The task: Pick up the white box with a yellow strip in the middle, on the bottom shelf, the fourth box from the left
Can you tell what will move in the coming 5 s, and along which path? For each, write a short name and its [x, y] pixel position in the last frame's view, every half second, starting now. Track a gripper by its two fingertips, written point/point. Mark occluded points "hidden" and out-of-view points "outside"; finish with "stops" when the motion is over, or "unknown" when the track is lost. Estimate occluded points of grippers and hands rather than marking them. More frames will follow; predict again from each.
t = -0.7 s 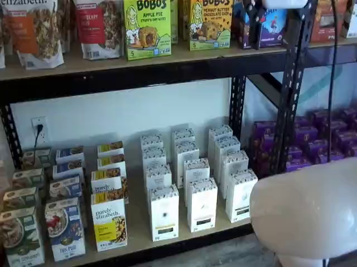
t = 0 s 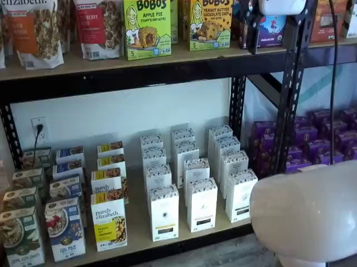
gripper: [252, 49]/[286, 46] [249, 73]/[282, 68] [248, 97]/[279, 91] [245, 115]/[274, 109] [235, 137]/[263, 131] [225, 155]/[251, 149] [216, 169]/[242, 162] [210, 178]/[235, 172] [202, 183]/[225, 177] [198, 189]/[221, 183] [193, 191]/[216, 185]

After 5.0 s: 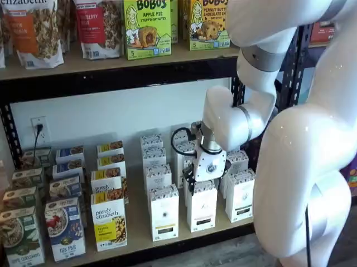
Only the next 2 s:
gripper: [193, 191]/[216, 185] [189, 193]/[210, 187] [183, 195]/[204, 190] [178, 195]/[199, 190] [173, 194]/[194, 190]

